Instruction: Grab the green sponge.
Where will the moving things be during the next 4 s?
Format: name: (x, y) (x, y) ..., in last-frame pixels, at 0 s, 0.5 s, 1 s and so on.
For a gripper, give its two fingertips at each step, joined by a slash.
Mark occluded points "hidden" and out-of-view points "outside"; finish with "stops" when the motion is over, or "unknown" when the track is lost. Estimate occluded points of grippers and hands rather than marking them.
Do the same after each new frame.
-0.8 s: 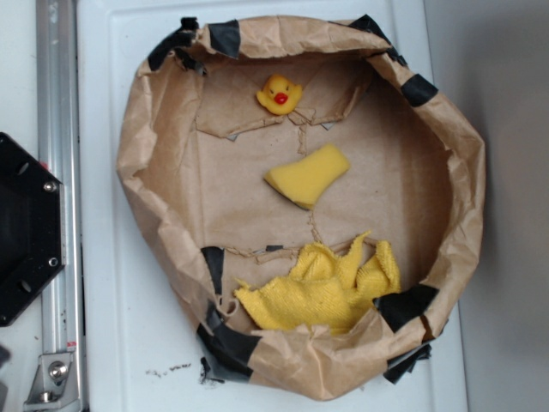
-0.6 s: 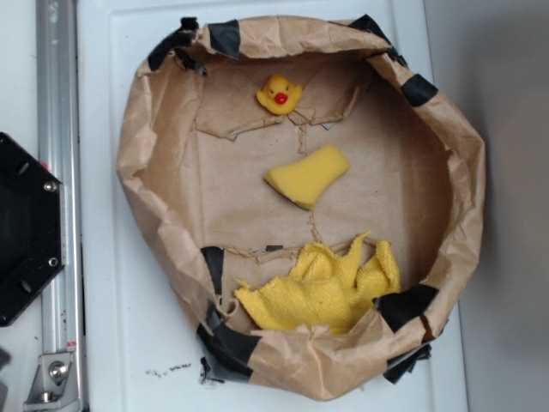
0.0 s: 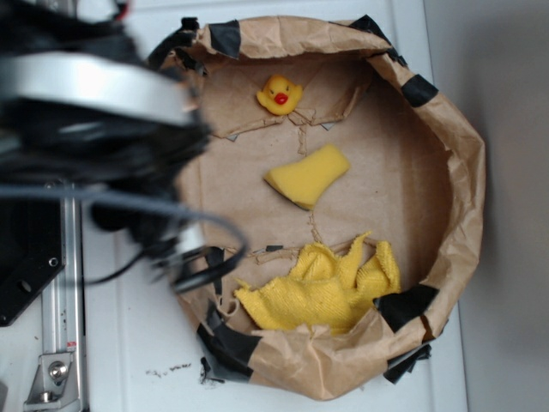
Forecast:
yellow-green sponge: (307, 176) (307, 176) (326, 183) (305, 189) (295, 191) (295, 191) hidden hidden hidden
black robot gripper: (142, 202)/(120, 129) (294, 195)/(259, 136) (368, 195)/(333, 144) (365, 192)/(337, 137) (359, 187)/(334, 122) (306, 201)/(316, 132) (287, 208)/(306, 152) (284, 202)/(299, 159) (300, 184)/(314, 142)

